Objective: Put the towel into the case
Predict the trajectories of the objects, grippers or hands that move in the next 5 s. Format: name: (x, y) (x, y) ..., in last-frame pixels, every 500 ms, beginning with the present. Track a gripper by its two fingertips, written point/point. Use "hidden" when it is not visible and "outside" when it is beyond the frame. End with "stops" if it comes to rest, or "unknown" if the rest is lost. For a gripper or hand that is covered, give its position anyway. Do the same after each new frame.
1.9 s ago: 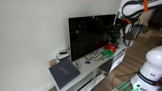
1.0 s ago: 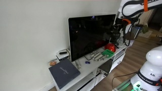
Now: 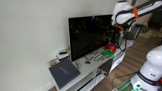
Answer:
gripper: (113, 37)/(107, 39) (109, 45)/(103, 47) (107, 51)/(102, 52) (108, 53)/(102, 54) (107, 52)/(102, 53) (102, 54)/(97, 55) (100, 55)/(95, 56) (97, 56)/(93, 57) (97, 57)/(92, 57) (95, 57)/(93, 57) (94, 57)/(93, 57)

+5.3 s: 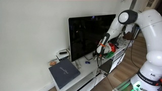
grey and white striped towel: (98, 56) (101, 55) (105, 53) (107, 52) (108, 51) (109, 51) stops
gripper: (95, 57)/(95, 57) (98, 55)/(98, 55) (103, 52)/(103, 52) (107, 49)/(107, 49) (109, 48)/(109, 48) (109, 50)/(109, 50) (108, 51)/(108, 51) (108, 52)/(108, 52) (107, 52)/(107, 52) (107, 52)/(107, 52) (108, 53)/(106, 52)

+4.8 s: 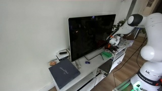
gripper: (108, 53)/(106, 52) (108, 53)/(106, 51) (109, 52)/(106, 50) (110, 51)/(107, 50) (110, 50)/(108, 49) (108, 50)/(108, 50) (109, 52)/(109, 52) (109, 52)/(109, 52) (109, 53)/(109, 53) stops

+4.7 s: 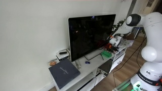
gripper: (108, 53)/(108, 53) (108, 53)/(108, 53) (110, 51)/(109, 51) (113, 49)/(113, 49) (116, 50)/(116, 50) (115, 51)/(115, 51) (113, 51)/(113, 51) (111, 49)/(111, 49) stops

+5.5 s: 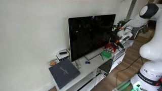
gripper: (111, 49)/(110, 49) (110, 49)/(110, 49) (108, 49)/(108, 49) (108, 51)/(108, 50) (107, 51)/(107, 51) (106, 52)/(106, 52) (106, 52)/(106, 52) (106, 52)/(106, 52) (106, 52)/(106, 52) (108, 50)/(108, 50) (110, 47)/(109, 47)

